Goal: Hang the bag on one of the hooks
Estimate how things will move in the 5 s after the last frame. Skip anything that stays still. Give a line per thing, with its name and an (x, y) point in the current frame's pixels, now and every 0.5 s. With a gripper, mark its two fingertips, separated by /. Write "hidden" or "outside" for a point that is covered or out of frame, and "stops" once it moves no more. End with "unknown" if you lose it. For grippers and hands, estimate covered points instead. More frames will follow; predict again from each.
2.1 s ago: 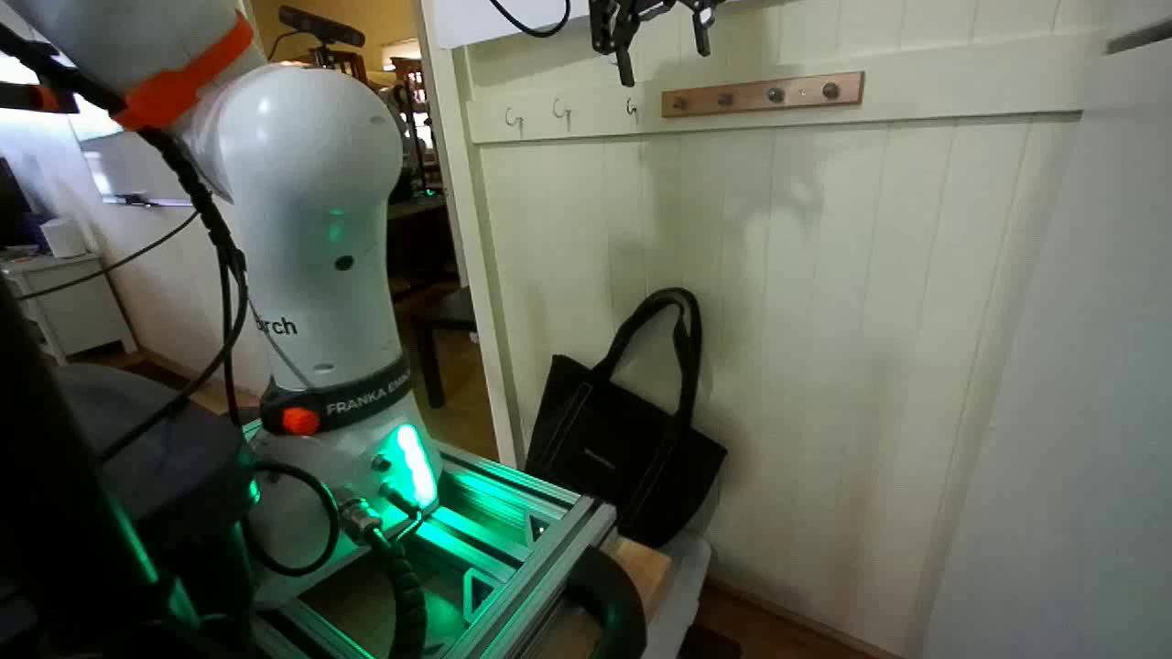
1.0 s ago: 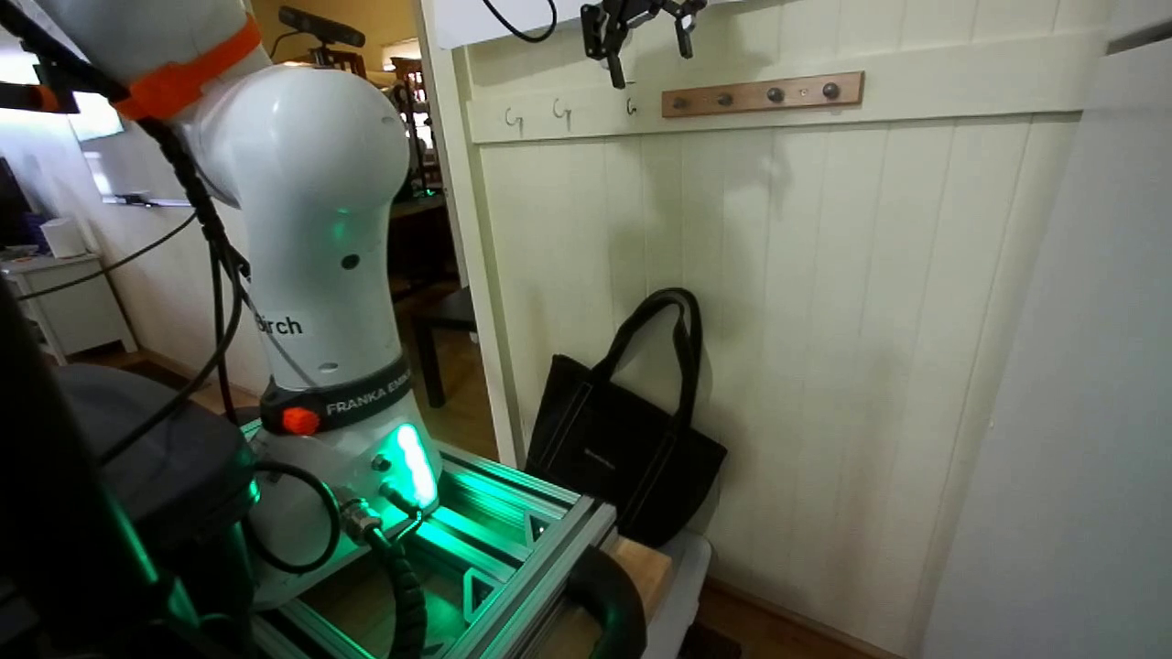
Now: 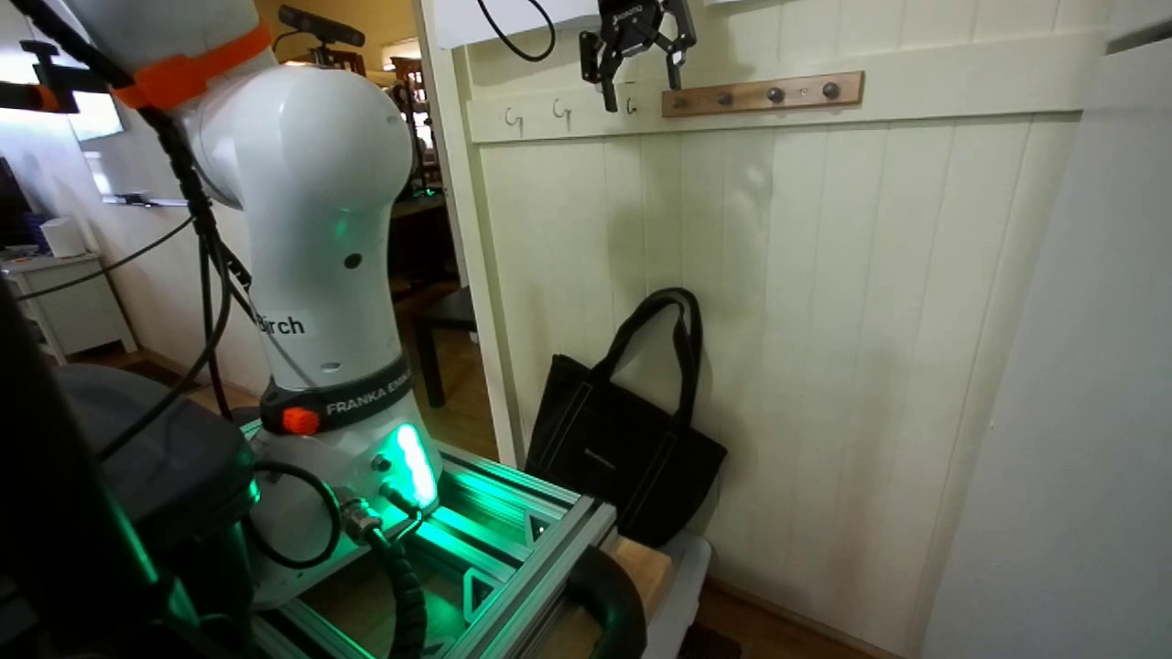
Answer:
gripper: (677, 88)/(617, 110) (677, 88)/(617, 110) (676, 119)/(619, 139) (670, 159)/(616, 167) (651, 212)/(600, 214) (650, 220)/(599, 222) (660, 253)/(612, 254) (657, 257)/(610, 257) (662, 258)/(614, 258) (665, 263)/(618, 262) (675, 277)/(629, 276)

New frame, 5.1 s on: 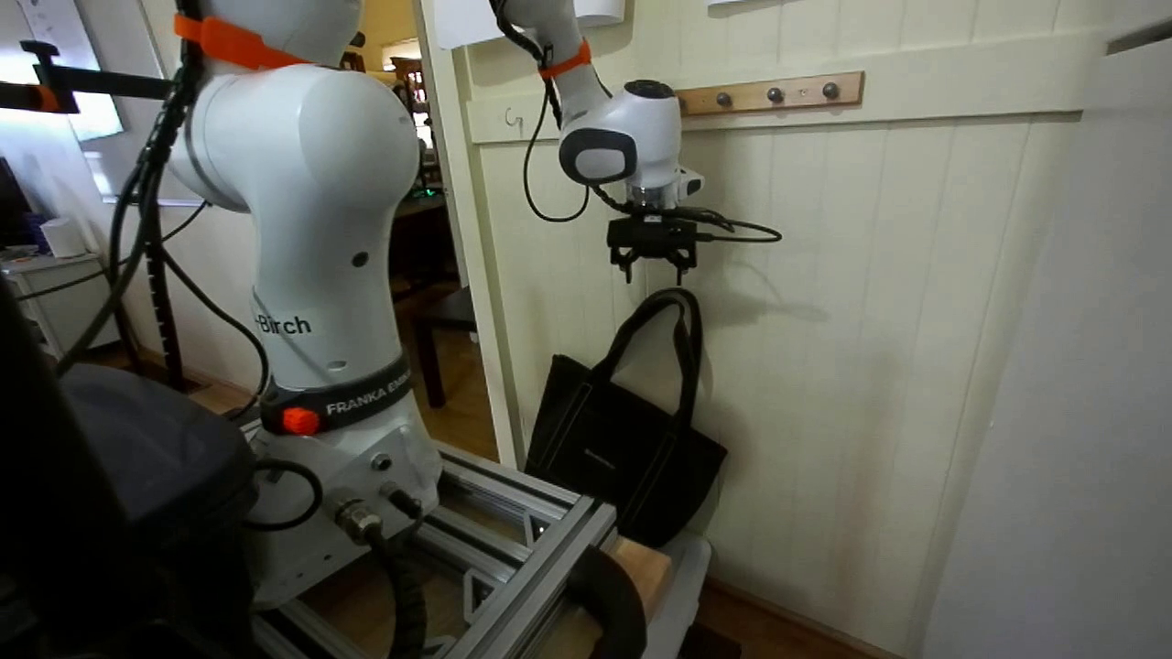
gripper: (676, 282)/(630, 281) (679, 308)/(635, 306) (685, 309)/(643, 312) (683, 307)/(641, 312) (684, 299)/(643, 306) (685, 295)/(644, 302) (693, 313)/(651, 320) (702, 323)/(659, 328) (709, 328)/(665, 333) (710, 327)/(668, 331) (694, 345)/(676, 345)

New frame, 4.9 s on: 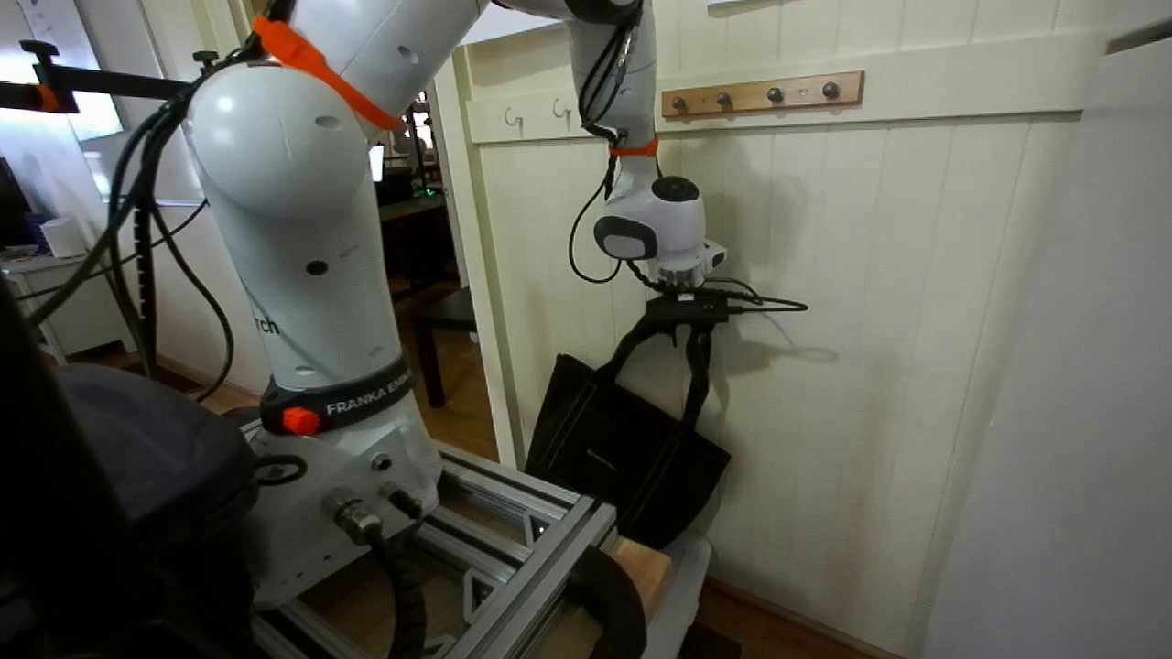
black tote bag: (630, 445) (630, 445) (628, 440) (626, 435) (627, 432) (632, 435) (643, 438) (647, 426) (642, 401) (651, 377) (663, 355)
gripper: (696, 343)/(675, 344) (682, 348)/(680, 348) (664, 325)/(662, 326) (648, 304)/(646, 305) (636, 291)/(634, 292) (631, 276)/(629, 277) (645, 244)/(643, 245) (651, 210)/(649, 211) (652, 176)/(650, 177) (658, 136)/(656, 137) (655, 100)/(653, 101)

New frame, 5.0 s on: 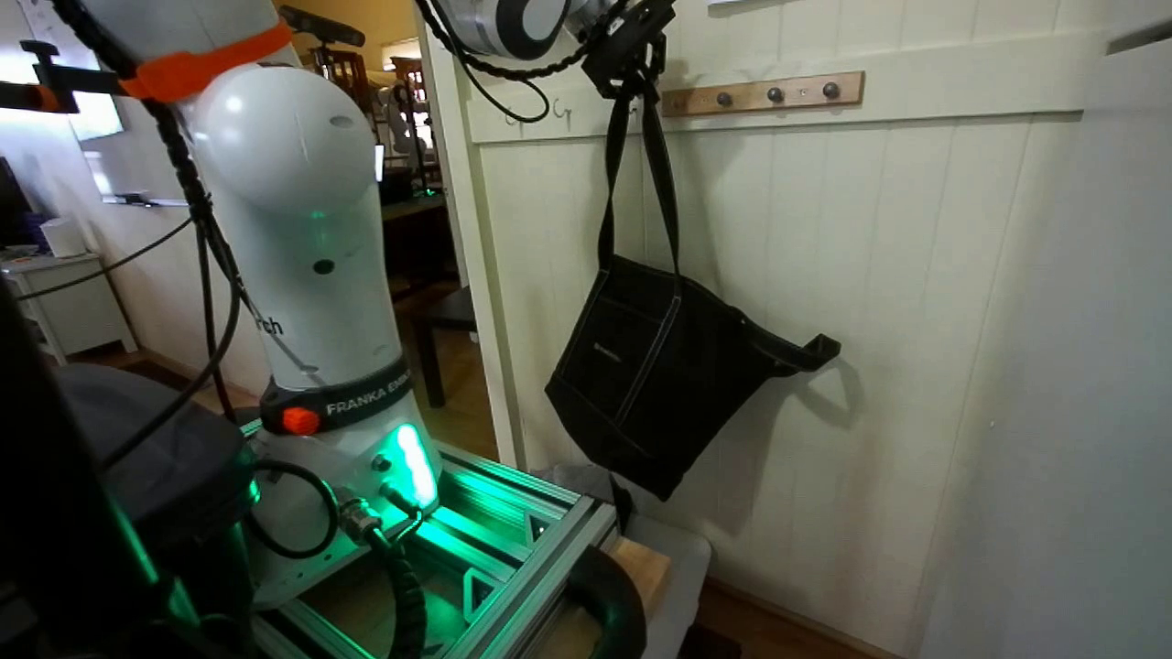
black tote bag: (663, 355) (656, 353) (656, 355) (656, 356) (656, 349) (656, 338) (663, 333) (680, 335) (681, 339) (681, 341) (683, 349)
gripper: (655, 100)/(653, 101) (655, 105)/(653, 107) (654, 114)/(652, 115) (659, 109)/(657, 111) (663, 98)/(661, 100) (667, 80)/(665, 82) (689, 65)/(687, 67) (702, 62)/(700, 64) (703, 74)/(701, 76) stops

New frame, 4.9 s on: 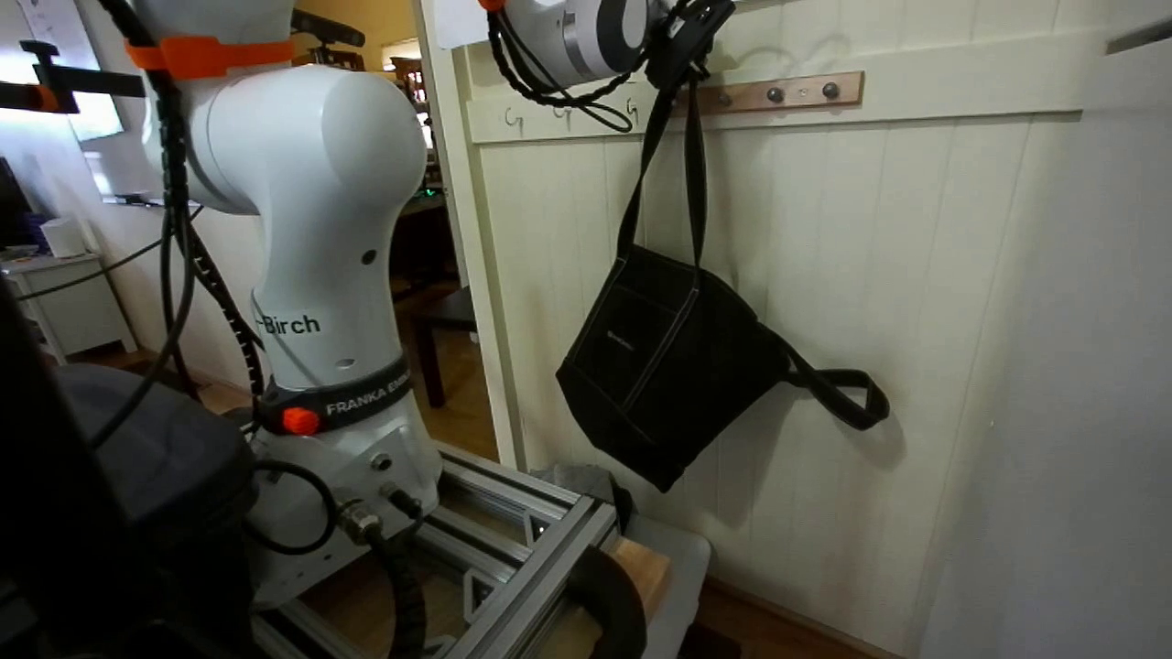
gripper: (703, 74)/(700, 79) (708, 69)/(685, 97) (719, 52)/(683, 96) (722, 54)/(683, 95) (714, 66)/(672, 102) (711, 61)/(667, 97) (728, 43)/(681, 80) (738, 35)/(692, 75) (727, 49)/(683, 87) (735, 42)/(692, 82) (738, 51)/(695, 91)

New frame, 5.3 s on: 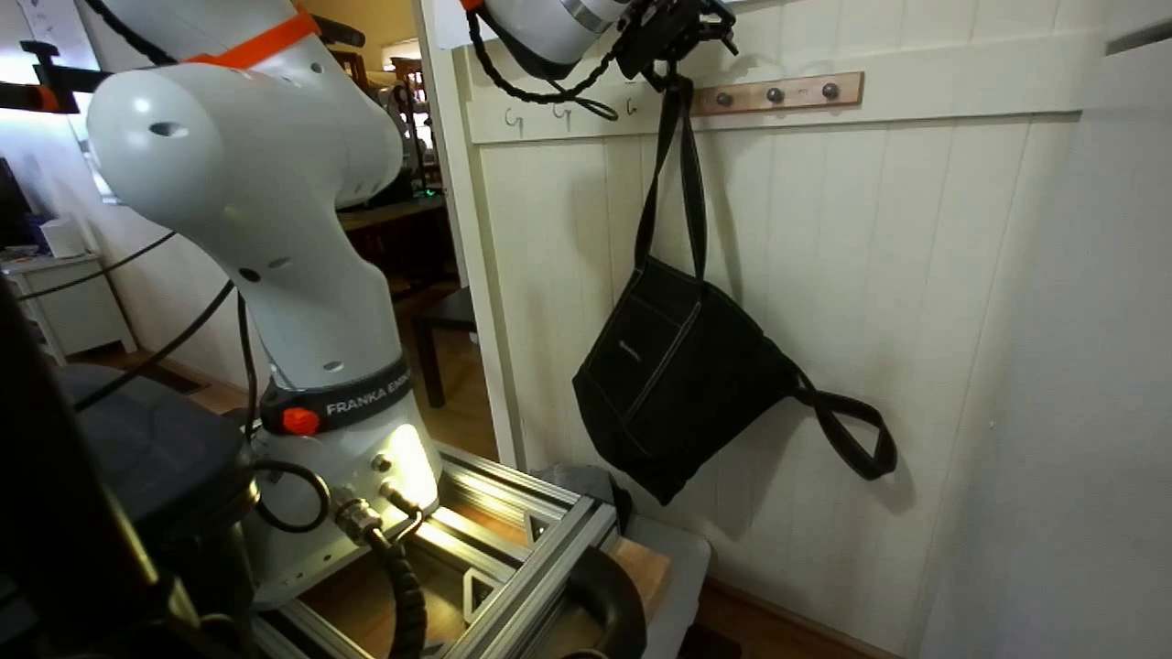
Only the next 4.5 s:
gripper: (732, 54)/(690, 93) (726, 63)/(683, 99) (724, 59)/(682, 96) (712, 41)/(673, 81) (732, 32)/(692, 75) (745, 35)/(706, 81) (747, 66)/(708, 111) (744, 81)/(705, 125) (738, 103)/(697, 144) (726, 119)/(681, 154)

